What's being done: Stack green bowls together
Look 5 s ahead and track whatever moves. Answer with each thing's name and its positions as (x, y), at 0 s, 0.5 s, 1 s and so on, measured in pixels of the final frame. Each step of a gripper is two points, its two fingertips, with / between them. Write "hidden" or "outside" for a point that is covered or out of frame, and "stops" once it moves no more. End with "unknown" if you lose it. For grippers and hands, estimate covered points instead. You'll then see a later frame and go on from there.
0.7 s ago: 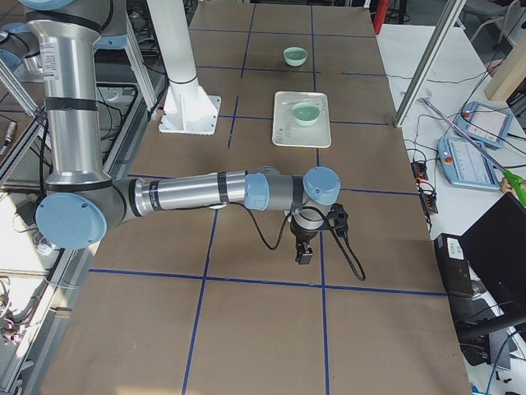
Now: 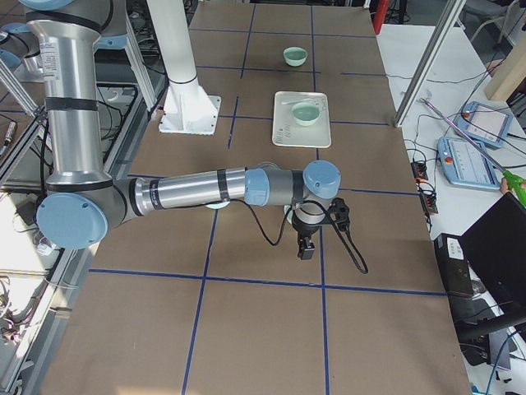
green bowl: (301, 214) (301, 214) (301, 214) (302, 213) hidden hidden hidden (310, 108) stops
right gripper: (306, 259)/(306, 255) (309, 250)/(309, 243) (312, 241)/(312, 230) (309, 238)/(309, 231) (308, 210)/(308, 205) (309, 178)/(309, 173) (309, 146)/(309, 142) (305, 126)/(305, 122) (303, 118)/(304, 114) stops
left gripper: outside outside outside outside outside outside (298, 37)/(298, 34) (295, 50)/(295, 45) (295, 52)/(296, 48) stops

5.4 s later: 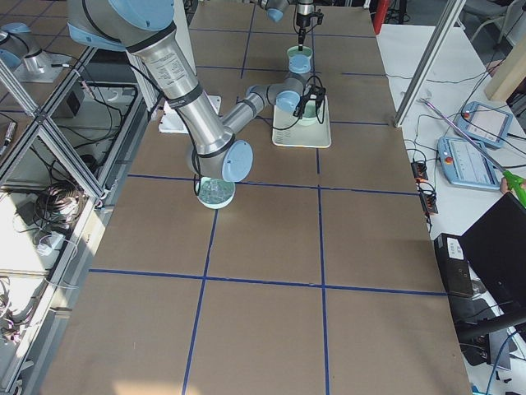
green bowl: (300, 54) (302, 70) (304, 85) (305, 96) (306, 105) stops
right gripper: (299, 118)/(301, 112) (303, 132)/(305, 126) (308, 147)/(309, 141) (309, 156)/(310, 150) (308, 163)/(309, 156) (315, 188)/(315, 181) (322, 212)/(322, 206) (326, 235)/(325, 229) (325, 257)/(324, 252) (324, 275)/(323, 271) (325, 274)/(325, 270)
left gripper: (300, 50)/(301, 47) (301, 66)/(302, 62) (303, 81)/(303, 77) (304, 91)/(304, 87) (305, 99)/(305, 95) (307, 70)/(307, 66) (309, 41)/(309, 36) (311, 24)/(311, 20) outside outside outside

